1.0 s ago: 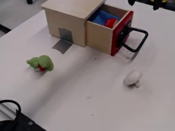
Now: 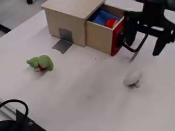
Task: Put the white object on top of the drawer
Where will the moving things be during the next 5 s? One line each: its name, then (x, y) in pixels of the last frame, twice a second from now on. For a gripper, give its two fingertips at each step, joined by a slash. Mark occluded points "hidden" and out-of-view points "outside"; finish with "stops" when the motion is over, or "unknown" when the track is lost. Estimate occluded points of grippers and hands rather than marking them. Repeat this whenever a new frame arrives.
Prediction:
white toy mushroom: (134, 78) (136, 80) (138, 81) (141, 80) (144, 72) (141, 45) (120, 2) hidden (74, 0) (74, 1) (74, 3)
black robot gripper: (129, 45)/(155, 55) (129, 58)/(153, 69) (129, 71)/(151, 83) (130, 80)/(150, 92) (132, 72)/(152, 83) (129, 46)/(150, 55) (110, 5)/(131, 9) outside (67, 1)/(84, 3) (66, 2)/(83, 4) (64, 3)/(81, 5)

